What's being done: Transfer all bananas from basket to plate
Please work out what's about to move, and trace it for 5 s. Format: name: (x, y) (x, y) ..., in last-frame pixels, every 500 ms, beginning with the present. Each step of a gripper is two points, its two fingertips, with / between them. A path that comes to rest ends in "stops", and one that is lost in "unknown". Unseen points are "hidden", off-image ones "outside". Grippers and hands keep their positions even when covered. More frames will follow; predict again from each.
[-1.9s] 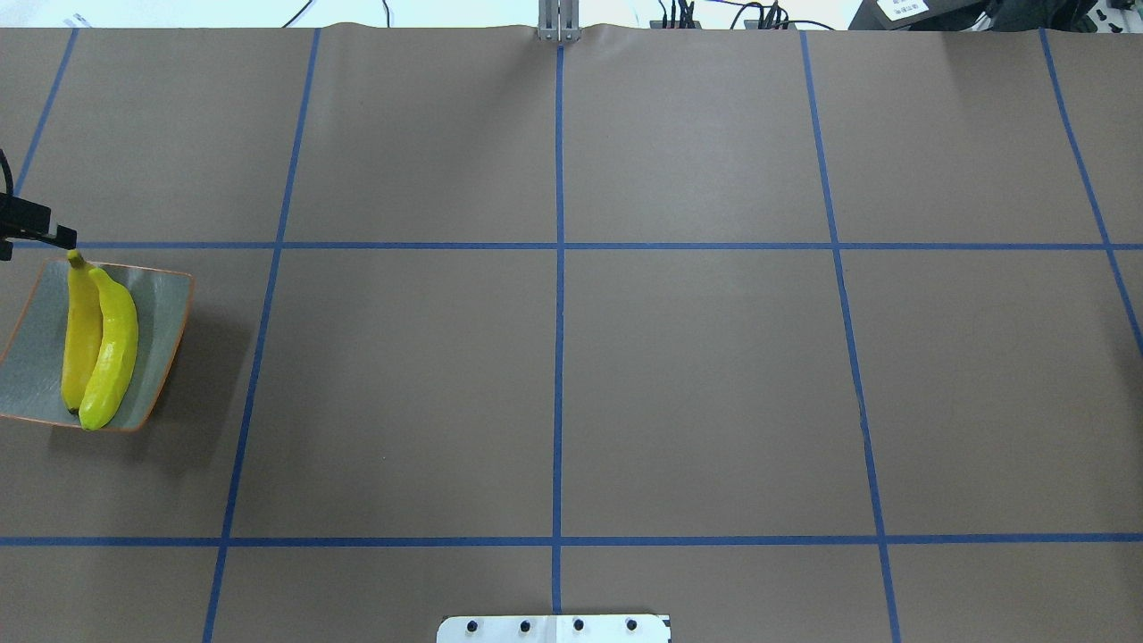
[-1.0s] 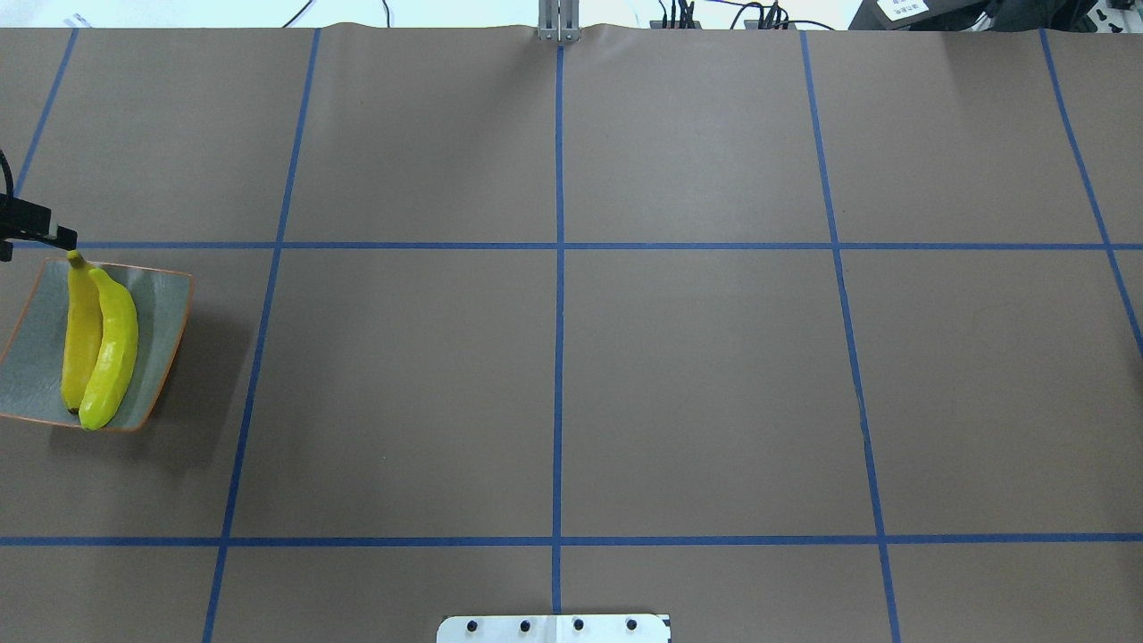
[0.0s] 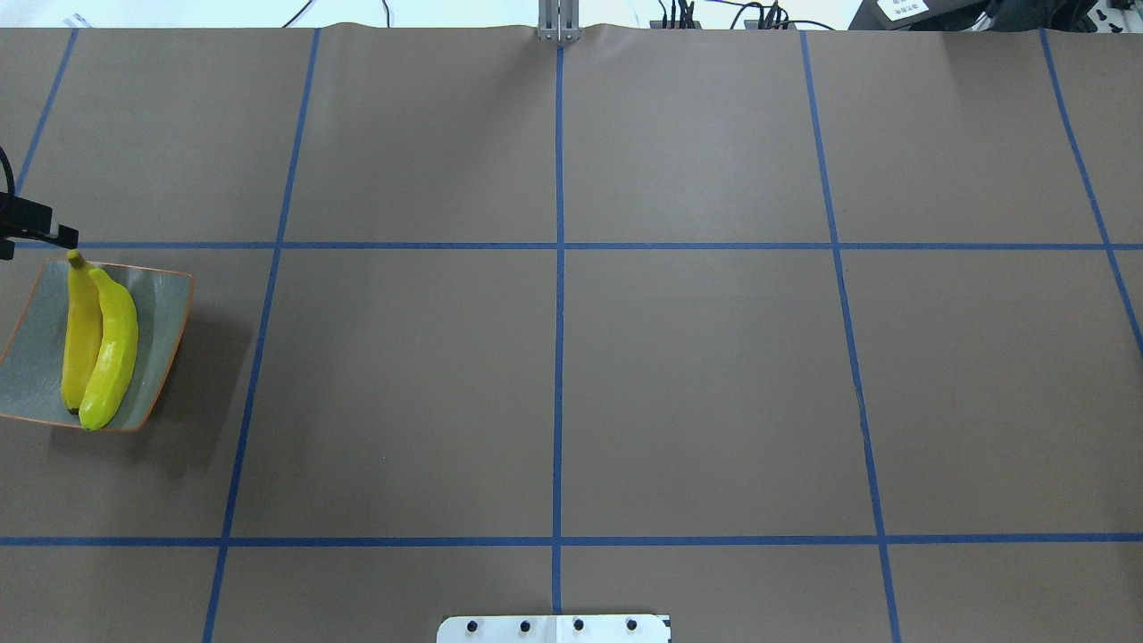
thick yellow banana: hidden hidden hidden hidden (995, 197) (860, 218) (685, 245) (638, 245) (590, 245) (572, 240) (566, 238)
robot's left gripper: (18, 250)/(77, 241) (19, 249)/(78, 240) (23, 248)/(82, 238) (72, 212)/(129, 197) (219, 180)/(274, 149) (363, 189)/(421, 147) (469, 192)/(525, 139) (517, 196)/(563, 128) (530, 184)/(568, 109) (543, 191)/(579, 117) (556, 205)/(592, 130)
robot's right gripper: outside outside outside outside (1066, 188)/(1100, 198) (842, 192)/(874, 206) (643, 238)/(677, 250) (586, 240)/(621, 253) (565, 230)/(598, 246) (555, 222)/(586, 240) (548, 218)/(579, 237)

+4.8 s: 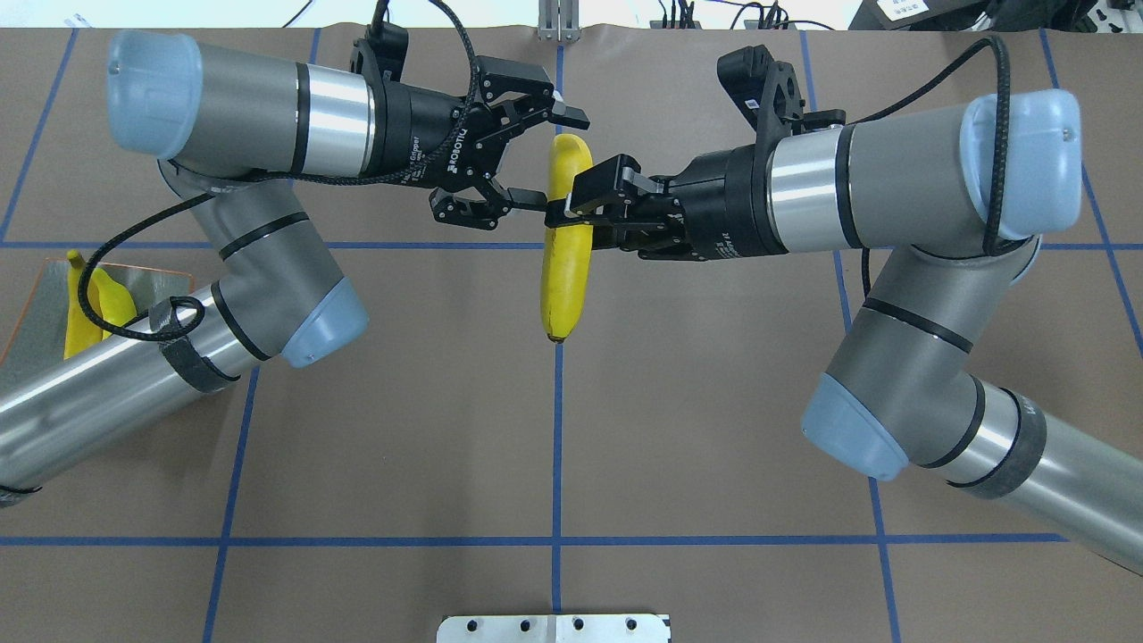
thick yellow banana: (566, 238) (566, 239) (566, 241) (563, 243) (407, 262) (257, 295) (156, 321) (117, 342) (111, 345) (118, 348) (127, 344)
robot's left gripper: (550, 199)/(586, 125) (568, 213)/(601, 141) (586, 203)/(605, 162) (577, 202)/(595, 165) (439, 218)/(453, 189) (281, 265)/(298, 247) (184, 286)/(208, 275) (144, 306)/(171, 296) (141, 306)/(169, 297) (136, 310)/(166, 300) (99, 310)/(161, 295)
robot's right gripper: (549, 218)/(581, 238) (547, 217)/(579, 237) (548, 219)/(580, 238) (592, 219)/(642, 254) (721, 213)/(761, 248) (790, 192)/(830, 226) (844, 202)/(886, 225) stops

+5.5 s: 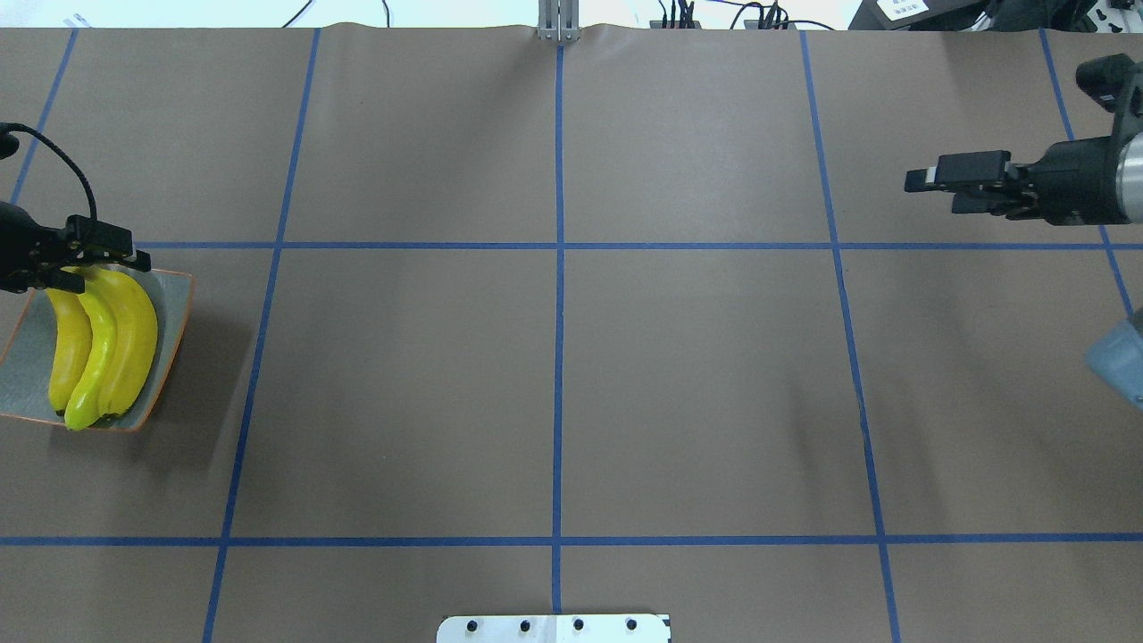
robot's left gripper: (89, 284)/(150, 265) (105, 262)/(168, 249) (73, 254)/(138, 255) (55, 268)/(119, 269) (50, 271)/(115, 272) (49, 270)/(115, 271) (52, 267)/(117, 268) (58, 265)/(123, 263) (81, 252)/(146, 243) (156, 212)/(219, 191) (304, 206)/(368, 180)
robot's right gripper: (906, 183)/(950, 203) (1050, 176)/(1107, 180) outside outside outside outside outside outside outside outside (1015, 168)/(1045, 175)

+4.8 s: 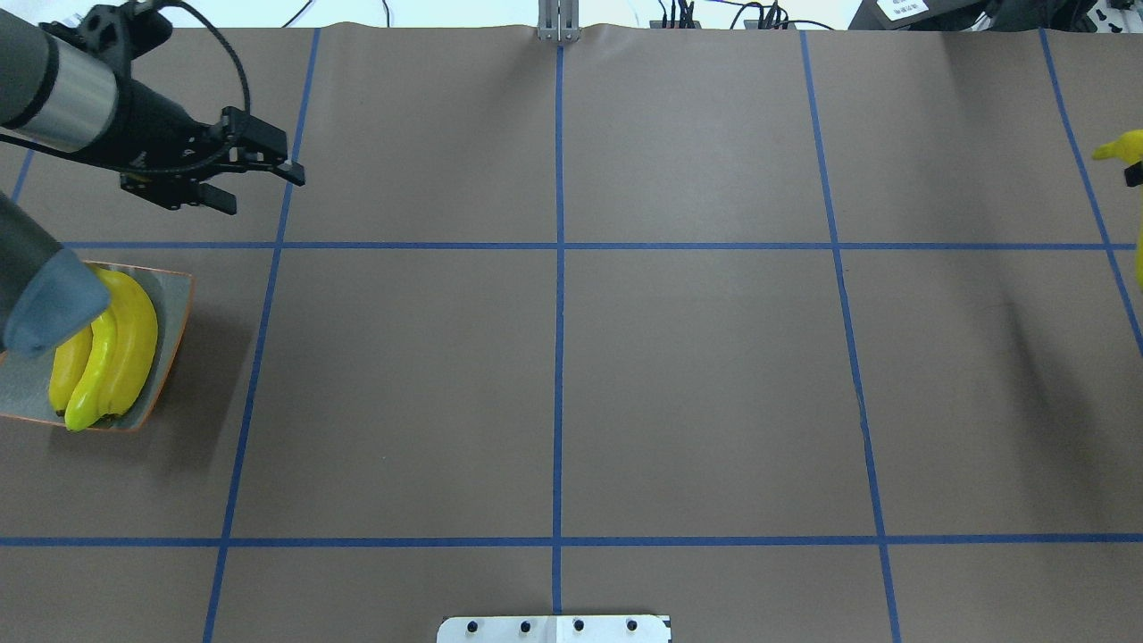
curved yellow banana: (1139, 197) (898, 213) (741, 248) (674, 262) (632, 267) (591, 272) (580, 274) (578, 274) (573, 275) (533, 275) (380, 243)
robot's left gripper: (241, 205)/(304, 180) (373, 218)/(438, 195) (440, 232)/(505, 214) (486, 250)/(546, 237) (529, 260)/(592, 251) (543, 276)/(605, 269) (552, 288)/(611, 283) (557, 285)/(612, 280) (578, 285)/(603, 281) (560, 285)/(584, 281) (387, 252)/(407, 245)
robot's right gripper: (1124, 181)/outside (872, 176)/(902, 185) (715, 212)/(743, 221) (638, 227)/(667, 239) (581, 232)/(611, 246) (568, 228)/(599, 243) (564, 228)/(594, 242) (561, 229)/(591, 244) (558, 229)/(590, 244) (586, 196)/(649, 230) (721, 165)/(774, 201)

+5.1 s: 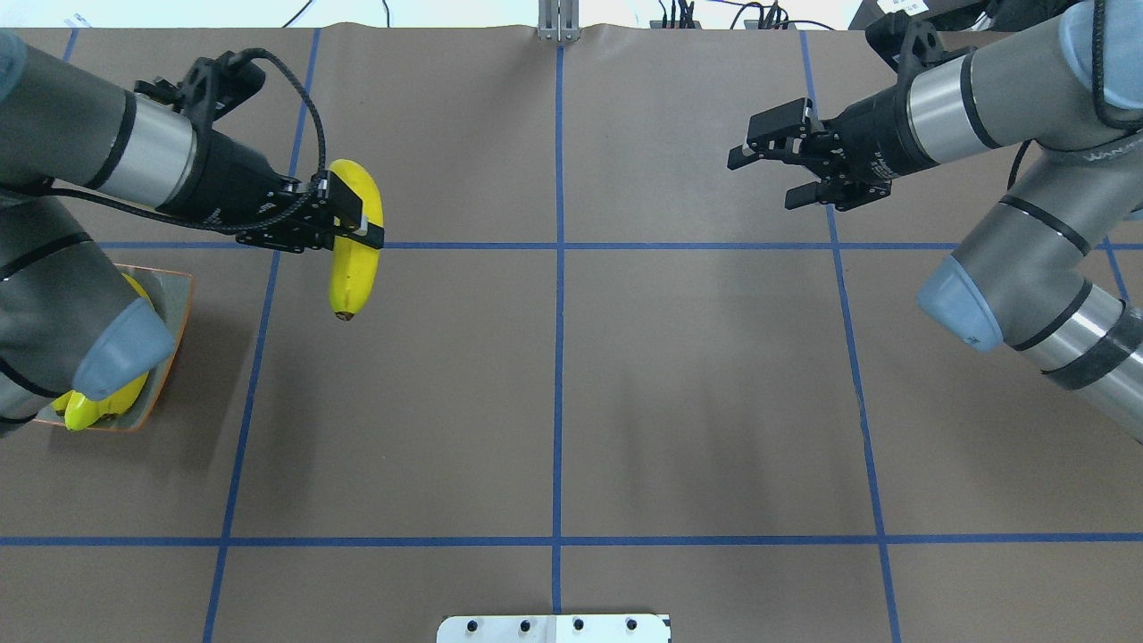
curved yellow banana: (354, 238) (246, 228) (117, 262) (17, 294) (6, 307) (5, 324) (11, 343) (16, 344) (22, 344) stops
robot's left gripper: (367, 249)/(388, 242) (264, 241)/(290, 238) (105, 274)/(139, 277) (4, 315)/(40, 321) outside/(17, 345) outside/(16, 357) (3, 362)/(35, 370) (2, 365)/(34, 373) outside/(41, 377) outside/(72, 372) outside/(77, 302)
robot's right gripper: (730, 164)/(783, 200) (763, 154)/(814, 190) (768, 149)/(819, 185) (771, 151)/(822, 186) (778, 157)/(829, 190) (777, 157)/(828, 190) (776, 157)/(827, 189) (774, 155)/(826, 188) (773, 152)/(824, 185) (770, 149)/(821, 183) (779, 137)/(830, 173)

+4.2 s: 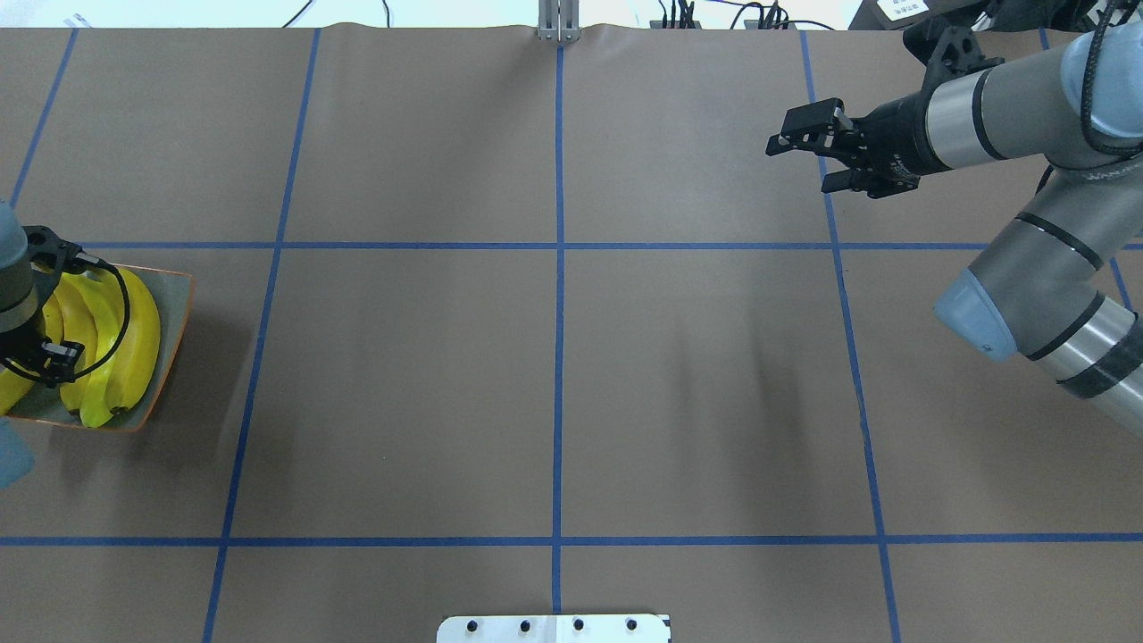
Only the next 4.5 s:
robot's left gripper: outside/(52, 379) (11, 324)/(92, 351) outside/(46, 254) outside outside outside outside outside outside outside
robot's right gripper: (771, 150)/(822, 184) (772, 146)/(823, 180) (802, 123)/(854, 158) (912, 128)/(972, 144) (1073, 162)/(1135, 168) outside outside outside outside outside

